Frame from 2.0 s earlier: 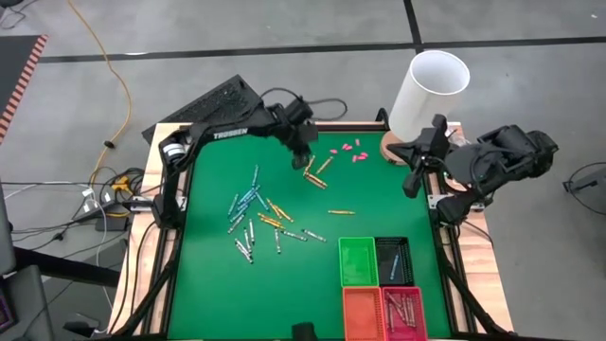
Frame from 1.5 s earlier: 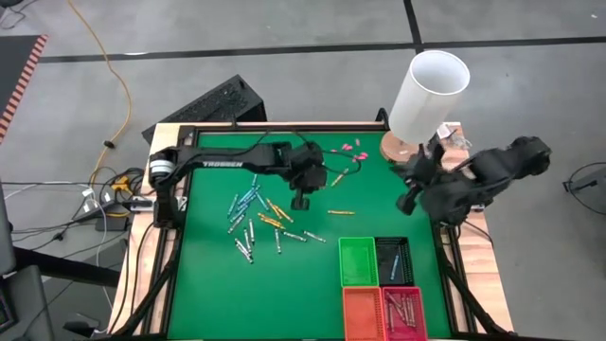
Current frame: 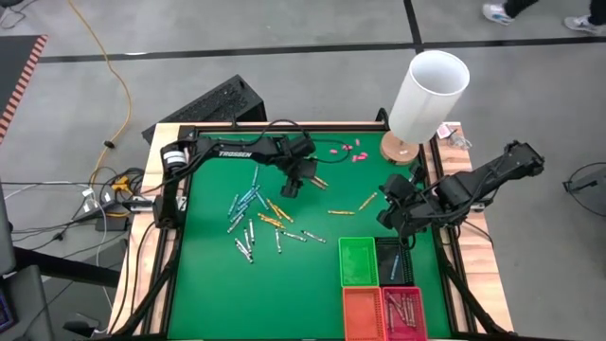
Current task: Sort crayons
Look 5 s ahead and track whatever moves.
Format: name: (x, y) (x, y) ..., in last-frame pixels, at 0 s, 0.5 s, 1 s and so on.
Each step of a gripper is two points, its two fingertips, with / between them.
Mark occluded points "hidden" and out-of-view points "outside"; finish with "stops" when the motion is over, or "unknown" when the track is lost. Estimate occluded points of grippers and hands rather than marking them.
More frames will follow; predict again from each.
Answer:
robot's left gripper: (306, 176)/(304, 185) (287, 183)/(287, 187) (270, 190)/(270, 191) (261, 195)/(261, 195) (261, 197)/(261, 197) (261, 196)/(261, 196) (263, 194)/(263, 194) stops
robot's right gripper: (384, 185)/(384, 185) (358, 170)/(358, 170) (384, 186)/(384, 186) (384, 198)/(384, 198) (376, 203)/(376, 203) (358, 198)/(358, 198) (385, 197)/(385, 197) (377, 203)/(377, 203) (366, 203)/(366, 203) (360, 194)/(360, 194) (354, 172)/(354, 172)

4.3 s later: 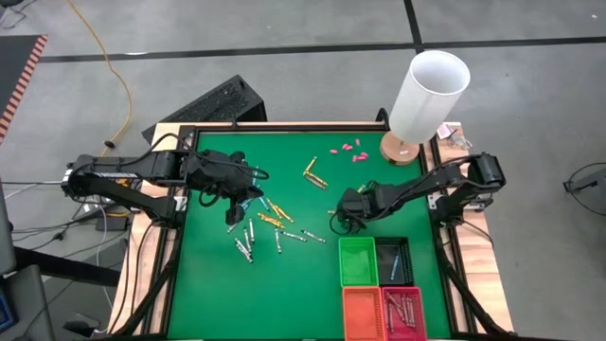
yellow crayon: (310, 166) (310, 166) (310, 166) (307, 165) (308, 165) hidden hidden hidden hidden (344, 175) (344, 175)
yellow crayon: (317, 179) (317, 179) (317, 179) hidden hidden (311, 201) (311, 203) stops
pink crayon: (315, 183) (315, 183) (315, 183) hidden (297, 183) (293, 175) hidden hidden (285, 185) hidden hidden
robot's left gripper: (264, 194)/(264, 194) (264, 190)/(264, 190) (264, 190)/(264, 190) (264, 191)/(264, 191) (264, 191)/(264, 191) (264, 188)/(264, 188) (263, 189)/(263, 189) (263, 187)/(263, 187) (274, 179)/(275, 180) (291, 178)/(296, 182) (283, 176)/(292, 181)
robot's right gripper: (357, 205)/(357, 205) (355, 178)/(355, 178) (342, 172)/(342, 172) (329, 181)/(329, 181) (313, 186)/(313, 186) (308, 155)/(308, 155) (301, 162)/(301, 162) (300, 184)/(300, 184) (347, 170)/(347, 170) (402, 172)/(402, 172) (403, 182)/(403, 182)

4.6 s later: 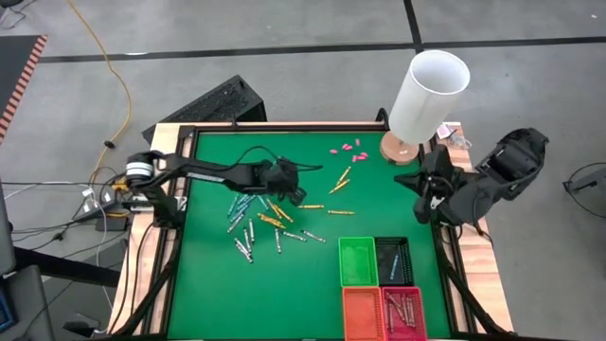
pink crayon: hidden hidden hidden hidden hidden hidden (399, 256) (403, 296) (401, 308) (399, 319) (399, 325)
robot's left gripper: (291, 178)/(297, 183) (283, 177)/(292, 181) (283, 182)/(292, 185) (287, 184)/(288, 184) (307, 182)/(307, 182) (359, 209)/(359, 209) (402, 260)/(402, 260) (412, 295)/(412, 295) (410, 301)/(410, 302) (409, 303)/(406, 311) (394, 253)/(395, 263)
robot's right gripper: (403, 175)/(403, 175) (403, 182)/(403, 182) (404, 186)/(404, 186) (404, 191)/(404, 191) (409, 200)/(409, 200) (413, 185)/(413, 185) (414, 178)/(414, 178) (413, 182)/(413, 182) (412, 184)/(412, 184) stops

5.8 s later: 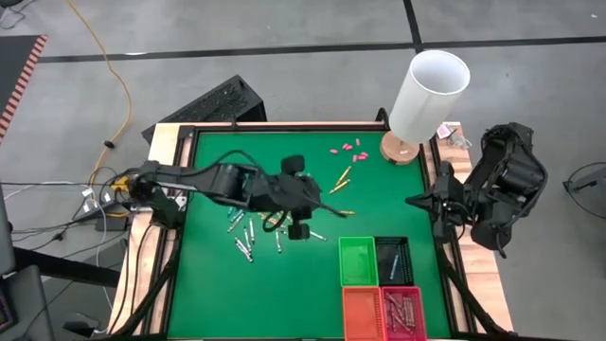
robot's left gripper: (320, 192)/(321, 203) (268, 175)/(273, 182) (257, 179)/(263, 185) (255, 167)/(261, 172) (253, 160)/(259, 164) (254, 157)/(261, 160) (272, 164)/(278, 167) (289, 171)/(294, 175) (295, 173)/(299, 178) (289, 164)/(293, 169) (265, 156)/(272, 159)
robot's right gripper: (416, 198)/(416, 198) (414, 202)/(414, 202) (408, 198)/(408, 198) (414, 194)/(414, 194) (415, 202)/(415, 202) (413, 196)/(413, 196) (413, 196)/(413, 196) (416, 200)/(416, 200) (442, 224)/(442, 224) (441, 198)/(441, 198) (423, 191)/(423, 191)

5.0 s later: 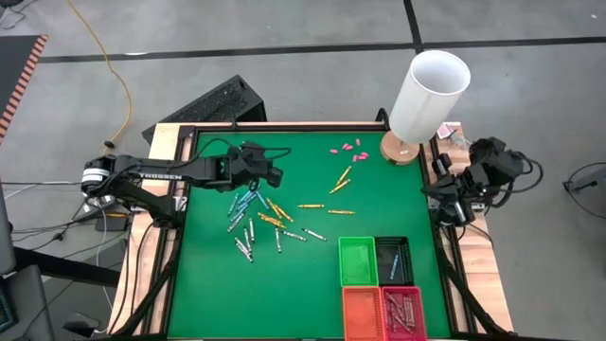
robot's left gripper: (265, 156)/(272, 159) (260, 166)/(267, 169) (254, 160)/(264, 165) (262, 163)/(272, 168) (256, 168)/(266, 172) (260, 159)/(271, 164) (263, 162)/(273, 168) (265, 168)/(274, 175) (219, 144)/(230, 147) (216, 157)/(228, 158) (219, 173)/(229, 174)

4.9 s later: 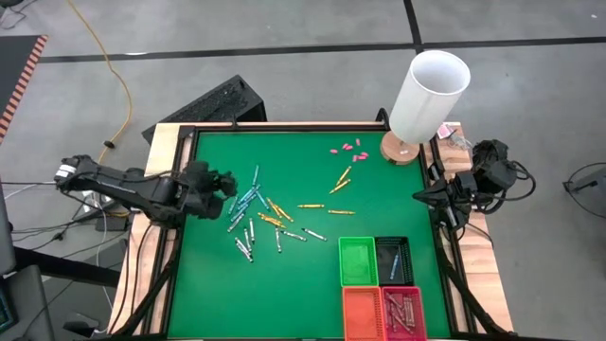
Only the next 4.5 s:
blue crayon: (255, 175) (255, 175) hidden hidden hidden hidden hidden hidden hidden (397, 242)
robot's left gripper: (220, 171)/(231, 172) (232, 179)/(241, 181) (246, 175)/(256, 178) (247, 169)/(257, 173) (253, 170)/(263, 175) (255, 176)/(259, 178) (263, 175)/(263, 176) (298, 170)/(298, 170) (346, 197)/(346, 197) (389, 238)/(389, 239)

